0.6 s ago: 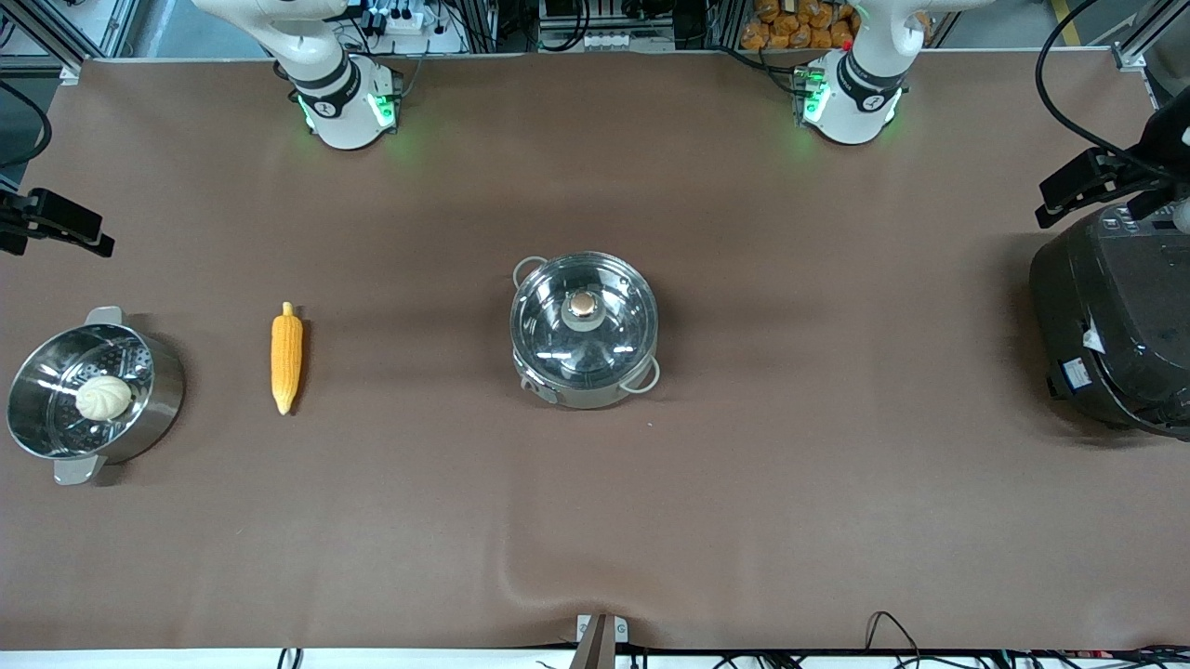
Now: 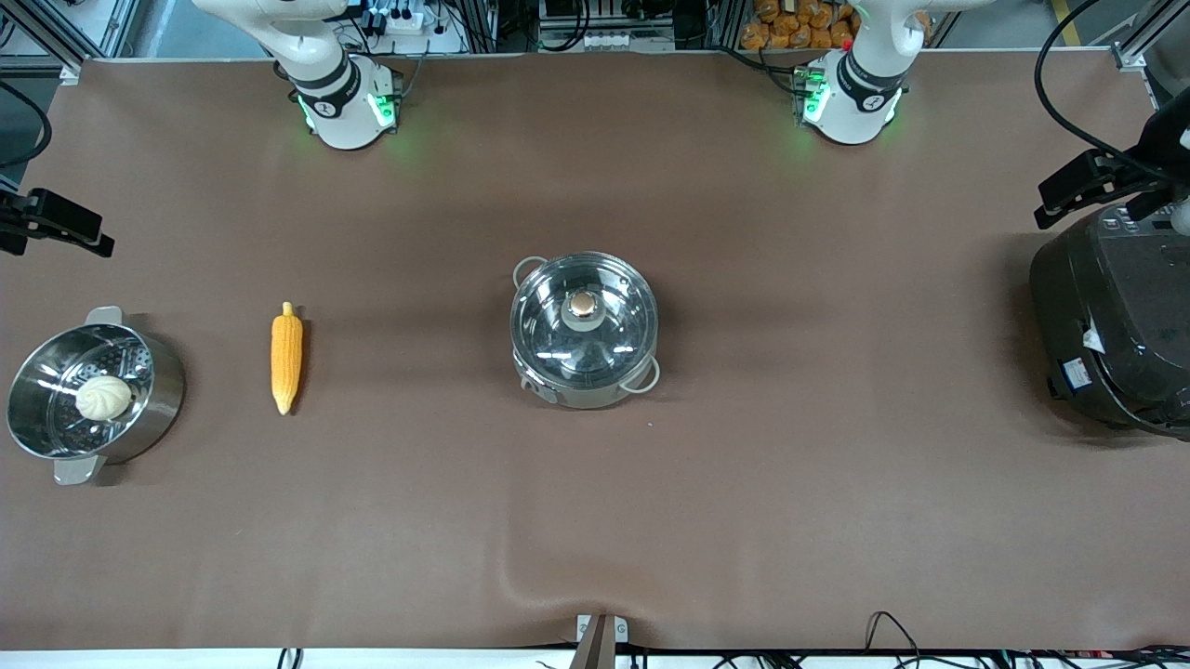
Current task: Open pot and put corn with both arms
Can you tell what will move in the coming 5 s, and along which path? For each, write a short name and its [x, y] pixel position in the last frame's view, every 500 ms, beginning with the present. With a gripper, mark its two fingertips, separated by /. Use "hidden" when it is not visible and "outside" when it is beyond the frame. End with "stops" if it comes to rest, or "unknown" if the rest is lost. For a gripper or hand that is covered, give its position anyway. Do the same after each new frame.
yellow corn cob: [286, 359] [286, 359] [286, 359] [286, 359] [286, 359] [286, 359] [283, 357] [286, 355] [314, 352] [413, 331] [464, 319]
glass pot lid with knob: [584, 318] [584, 318] [584, 318] [584, 318] [584, 318] [584, 318] [584, 318] [584, 318] [584, 318] [613, 320] [719, 328]
robot's left gripper: [1041, 223]/[1126, 214] [858, 249]/[933, 242] [654, 289]/[714, 268] [593, 309]/[645, 282] [571, 314]/[622, 289] [564, 313]/[615, 289] [566, 315]/[614, 292] [569, 316]/[604, 300] [569, 315]/[595, 303] [584, 304]/[612, 292] [714, 314]/[749, 304]
robot's right gripper: [28, 248]/[109, 249] [57, 272]/[135, 272] [150, 344]/[214, 342] [213, 366]/[268, 362] [243, 368]/[293, 362] [256, 366]/[302, 361] [271, 365]/[293, 362] [268, 360]/[286, 357] [308, 357]/[327, 357] [411, 333]/[432, 333] [448, 318]/[469, 318]

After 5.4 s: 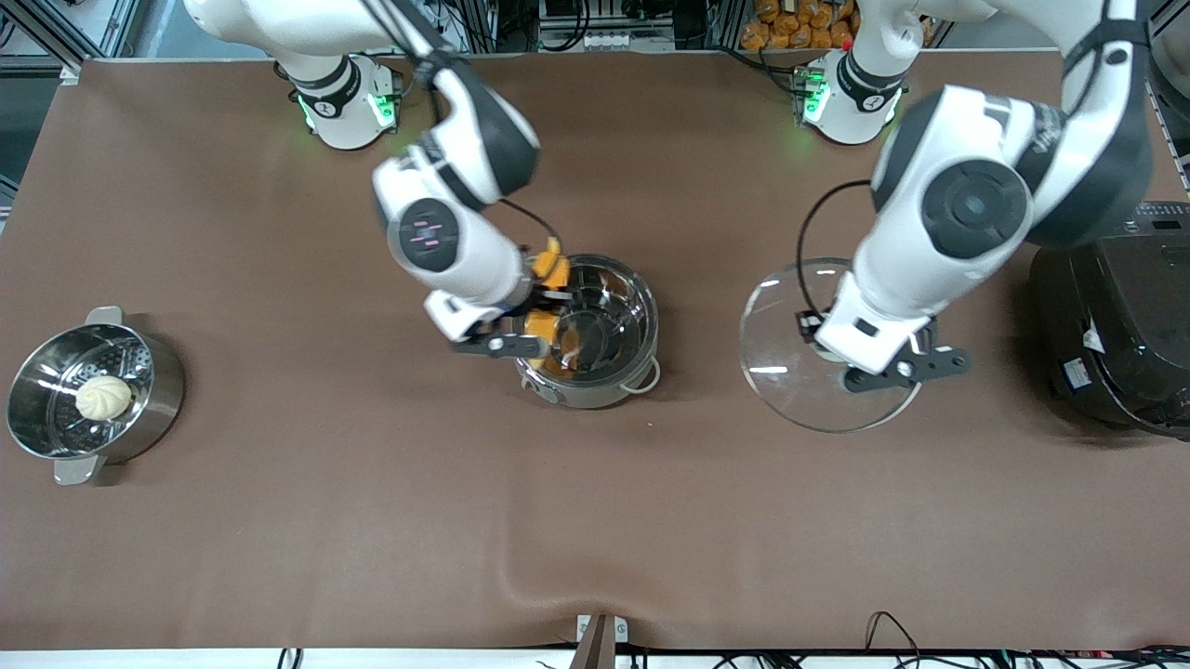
yellow corn cob: [545, 305] [571, 315] [584, 323] stops
glass pot lid with knob: [831, 346] [868, 358] stops
robot's left gripper: [818, 339]/[854, 332] [864, 353]/[898, 348] [868, 360]/[899, 355] [872, 353]/[900, 348] [868, 353]/[896, 348] [869, 354]/[896, 350] [865, 349]/[891, 345] [889, 368]/[944, 361] [991, 346]/[1067, 337] [1029, 271]/[1109, 261] [1015, 217]/[1092, 209]
robot's right gripper: [534, 308]/[553, 309] [570, 310]/[590, 313] [542, 325]/[594, 332] [366, 352]/[426, 366] [195, 313]/[256, 328] [66, 258]/[140, 265] [33, 242]/[108, 250] stops

